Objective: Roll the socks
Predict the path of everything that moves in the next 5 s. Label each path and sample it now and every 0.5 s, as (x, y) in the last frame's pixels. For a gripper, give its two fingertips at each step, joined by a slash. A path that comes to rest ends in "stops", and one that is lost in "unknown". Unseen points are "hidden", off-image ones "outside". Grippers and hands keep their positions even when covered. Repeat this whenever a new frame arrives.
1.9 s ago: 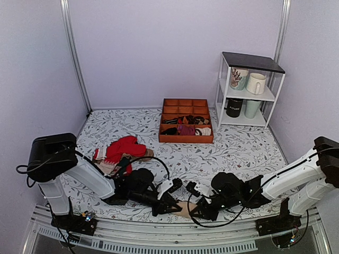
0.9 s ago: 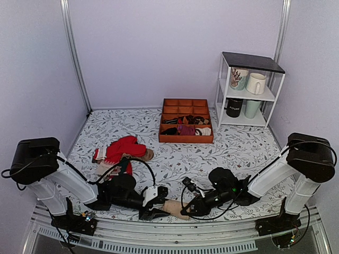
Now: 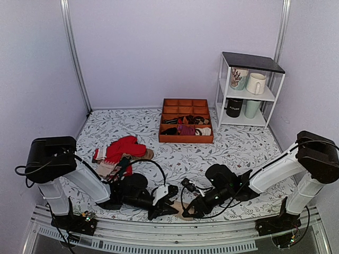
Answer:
beige rolled socks: (182, 210) (184, 210) (186, 211) (188, 212) (188, 212) (189, 213) (188, 213) (185, 172) (176, 128) (180, 118) (187, 126)
robot's left gripper: (177, 210)/(177, 212) (178, 211)/(179, 212) (180, 212)/(180, 213) (181, 212)/(181, 214) (181, 212)/(181, 214) (182, 212)/(182, 214) (179, 203)/(181, 219) (156, 187)/(164, 206) (141, 173)/(154, 190) (133, 168)/(148, 182) (133, 169)/(147, 185)
robot's right gripper: (183, 215)/(187, 211) (187, 208)/(195, 196) (190, 206)/(196, 194) (188, 210)/(194, 200) (187, 211)/(192, 204) (187, 213)/(190, 210) (188, 212)/(189, 211) (187, 180)/(189, 180) (178, 123)/(180, 123) (181, 113)/(183, 113) (186, 123)/(188, 123)

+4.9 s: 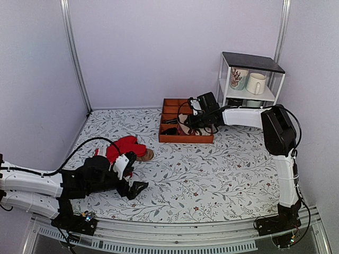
beige rolled socks: (186, 124) (189, 133) (188, 145) (185, 143) (195, 130) (204, 128) (205, 132) stops
orange divided sock organizer: (186, 121) (189, 127) (189, 137) (187, 146) stops
robot's left gripper: (133, 169)/(147, 184) (133, 169)/(147, 185) (133, 171)/(146, 187) (133, 172)/(146, 188) (134, 174)/(147, 190) (138, 175)/(151, 191) (138, 172)/(151, 189) (137, 172)/(149, 189) (136, 169)/(148, 186) stops
robot's right gripper: (186, 123)/(188, 122) (190, 131)/(192, 131) (187, 149)/(189, 149) (184, 149)/(187, 149) (203, 124)/(206, 123) (205, 127)/(207, 126) (208, 132)/(210, 131) (207, 135)/(209, 134) (207, 139)/(209, 137) (207, 139)/(210, 137) (203, 138)/(211, 135)

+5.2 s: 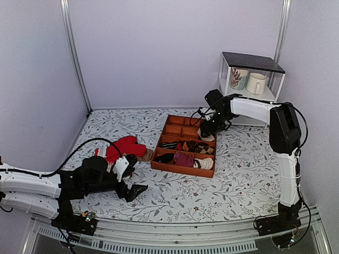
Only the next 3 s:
robot's left gripper: (134, 169)/(147, 187) (134, 169)/(147, 187) (134, 169)/(147, 187) (134, 169)/(147, 187) (134, 170)/(146, 187) (133, 164)/(148, 180) (128, 157)/(145, 170)
robot's right gripper: (202, 135)/(211, 132) (202, 131)/(210, 129) (202, 132)/(205, 131) (202, 137)/(204, 137) (200, 136)/(205, 135) (199, 121)/(211, 118) (204, 132)/(219, 129)

